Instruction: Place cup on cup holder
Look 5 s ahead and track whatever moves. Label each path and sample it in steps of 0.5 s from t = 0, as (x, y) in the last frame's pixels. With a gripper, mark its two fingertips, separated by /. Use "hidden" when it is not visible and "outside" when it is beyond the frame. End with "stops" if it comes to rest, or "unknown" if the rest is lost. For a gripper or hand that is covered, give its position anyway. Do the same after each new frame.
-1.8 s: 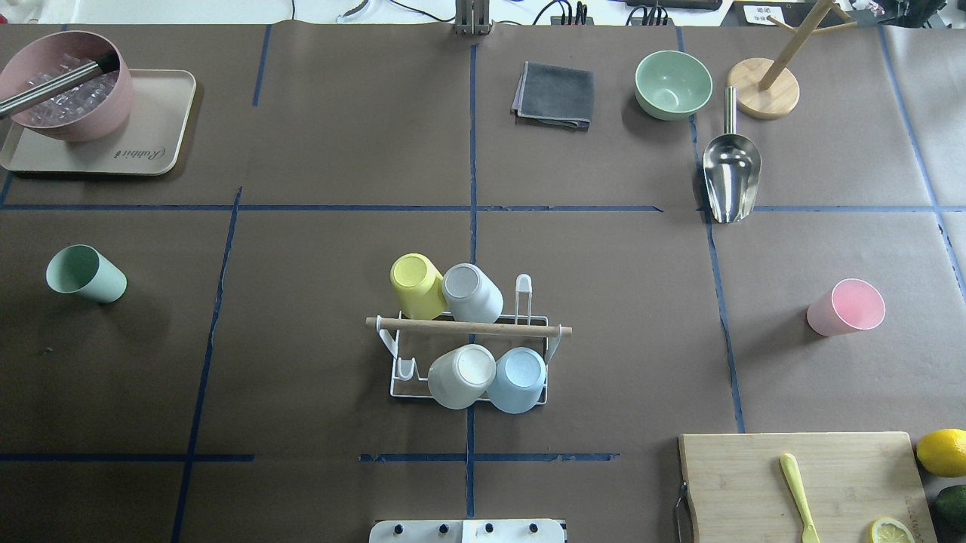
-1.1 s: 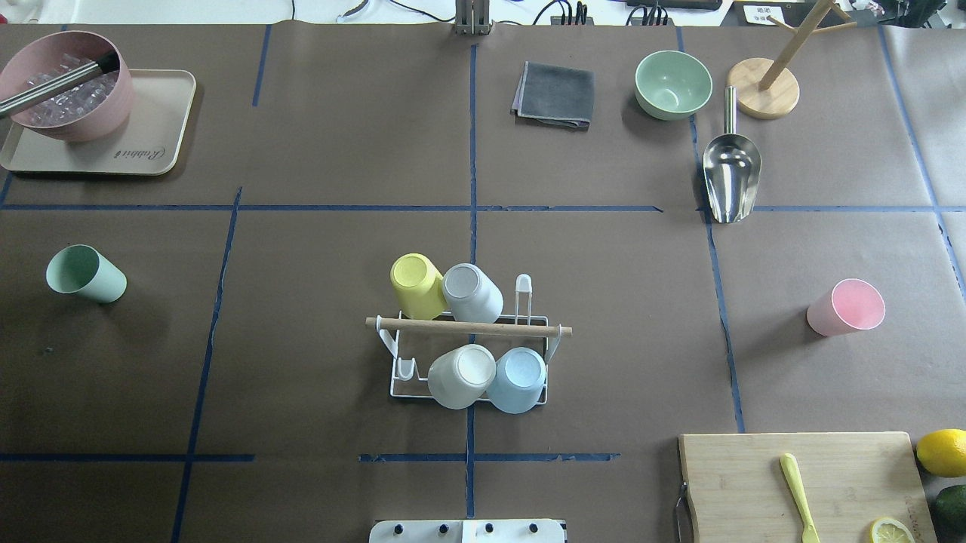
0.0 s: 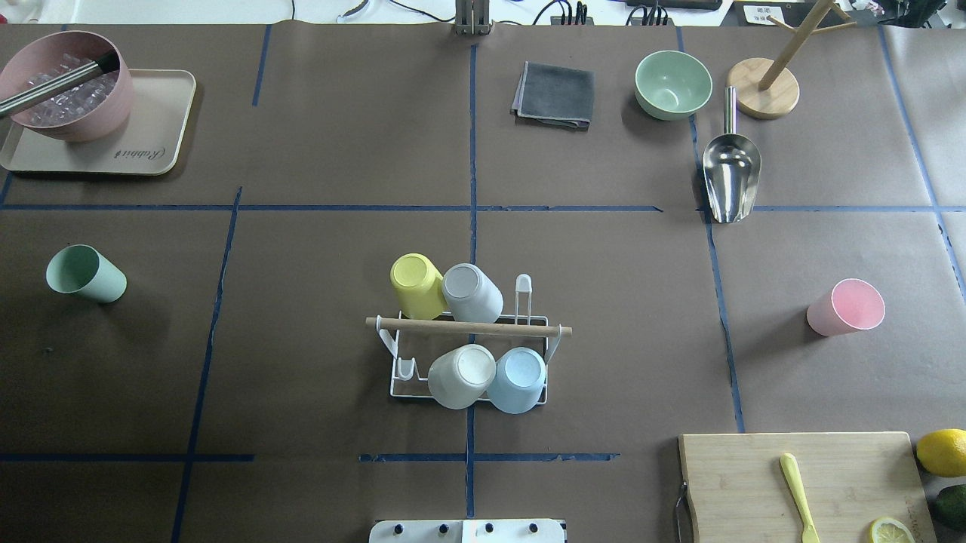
robot's left gripper: outside outside outside (40, 184)/(95, 200) (77, 236)/(129, 253) (68, 243)/(112, 266) (52, 246)/(93, 271) (60, 236)/(101, 258) (62, 241)/(105, 260) (61, 247)/(104, 264) (63, 252)/(108, 268)
robot's right gripper: outside (928, 153)/outside (875, 202)/(936, 208) (849, 242)/(908, 246) (831, 268)/(887, 271) (809, 288)/(863, 291) (802, 308)/(857, 310) (802, 318)/(856, 319) (803, 327)/(856, 327) (811, 335)/(851, 335) (809, 333)/(849, 332)

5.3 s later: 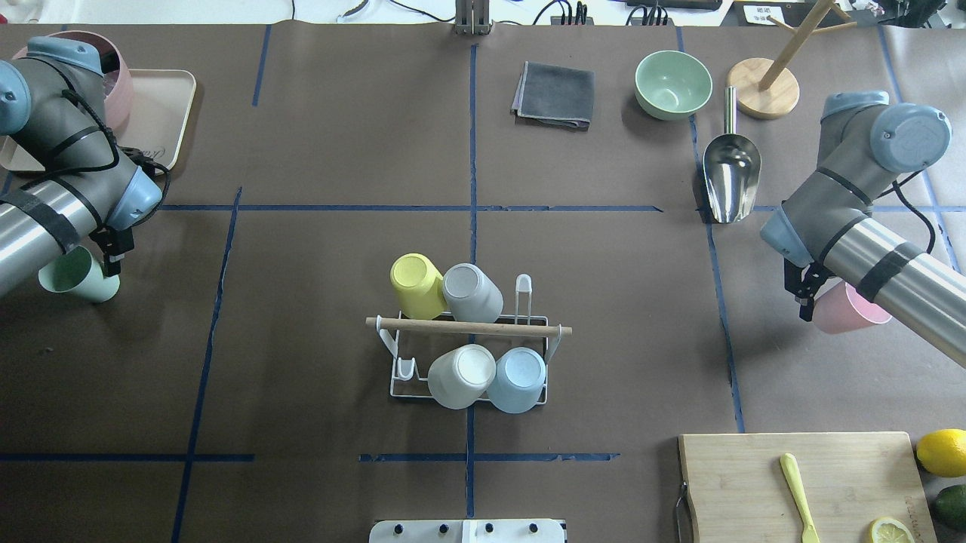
mint green cup: (79, 273) (78, 275) (75, 276) (77, 278) (76, 262) (88, 221) (118, 165) (163, 114) (183, 89) (190, 121) (243, 181)
pink cup: (853, 306) (849, 258) (865, 197) (866, 175) (831, 161) (788, 141) (750, 120) (699, 96) (641, 95) (573, 116) (540, 168)
robot's left gripper: (66, 258)/(111, 274) (68, 274)/(114, 287) (63, 282)/(110, 294) (70, 289)/(105, 298) (69, 274)/(105, 283) (68, 223)/(102, 235) (119, 162)/(141, 182) (176, 101)/(193, 130) (191, 75)/(213, 108) (196, 101)/(220, 135) (276, 160)/(294, 198)
robot's right gripper: (806, 323)/(845, 320) (803, 275)/(844, 269) (815, 215)/(854, 207) (814, 192)/(850, 179) (778, 180)/(813, 164) (733, 154)/(762, 134) (700, 135)/(723, 110) (644, 108)/(666, 81) (582, 96)/(603, 68) (522, 100)/(542, 71) (488, 159)/(509, 126)

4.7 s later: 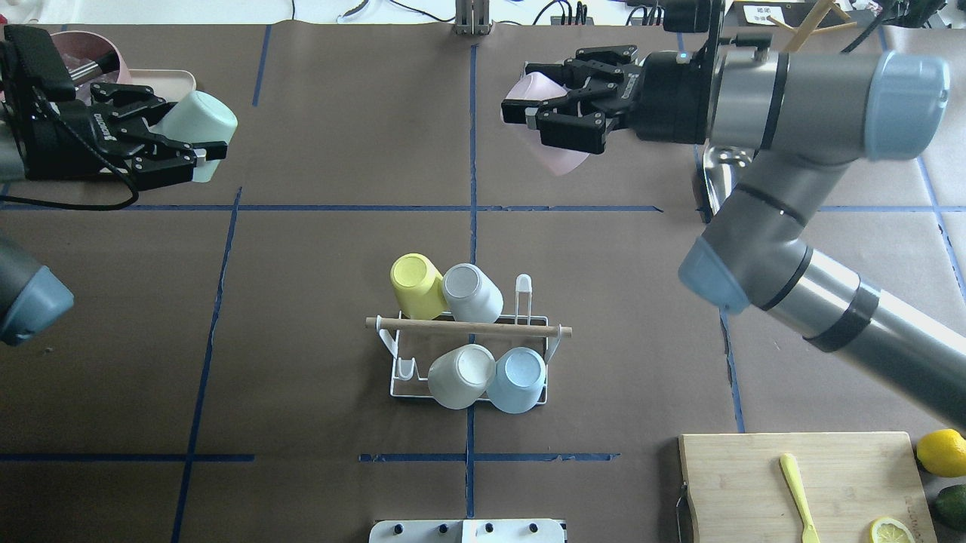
mint green cup: (193, 133) (271, 209) (327, 274) (341, 307) (368, 321) (384, 331) (390, 342) (395, 352) (398, 353) (399, 358) (401, 375)
pink cup: (548, 124) (535, 194) (526, 235) (515, 224) (502, 244) (501, 264) (507, 273) (514, 284) (525, 296) stops
robot's left gripper: (210, 115)/(232, 150) (315, 189)/(333, 228) (342, 242)/(357, 288) (356, 280)/(371, 332) (392, 290)/(407, 341) (401, 304)/(415, 354) (407, 320)/(421, 371) (410, 325)/(423, 375) (412, 328)/(426, 377) (410, 327)/(424, 379) (397, 321)/(415, 391)
robot's right gripper: (504, 111)/(525, 79) (490, 192)/(510, 158) (496, 224)/(515, 194) (483, 200)/(504, 173) (465, 236)/(485, 207) (473, 259)/(491, 229) (479, 267)/(496, 238) (483, 270)/(504, 233) (485, 269)/(510, 226) (482, 211)/(514, 172) (478, 164)/(516, 129)

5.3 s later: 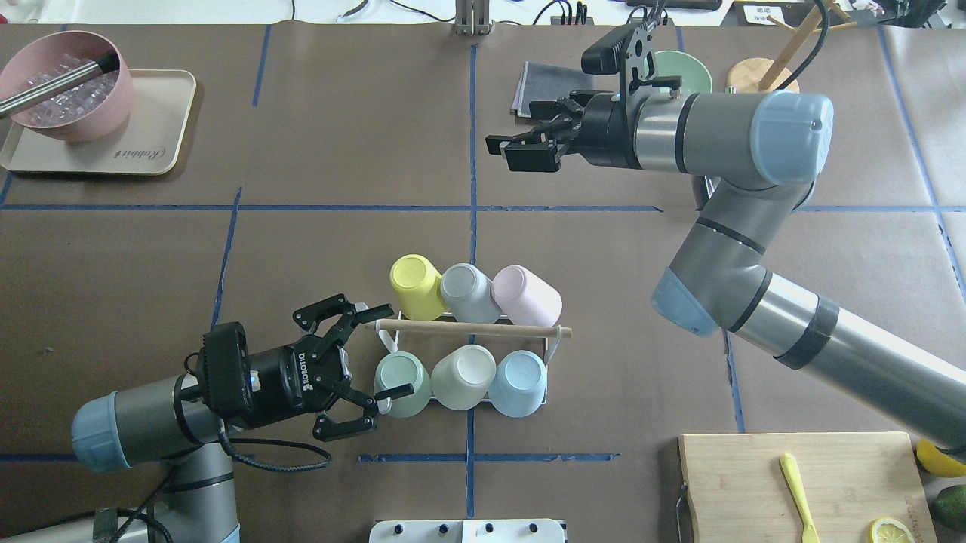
robot's left gripper: (394, 311)/(413, 384) (366, 224)/(393, 290) (324, 153)/(359, 200) (276, 177)/(317, 208) (197, 181)/(245, 206) (46, 134)/(108, 161) outside outside outside outside outside
robot's right gripper: (489, 144)/(529, 113) (526, 122)/(569, 99) (561, 131)/(609, 114) (616, 138)/(664, 120) (689, 141)/(739, 127) (800, 136)/(852, 130) (904, 160)/(959, 165) outside outside outside outside

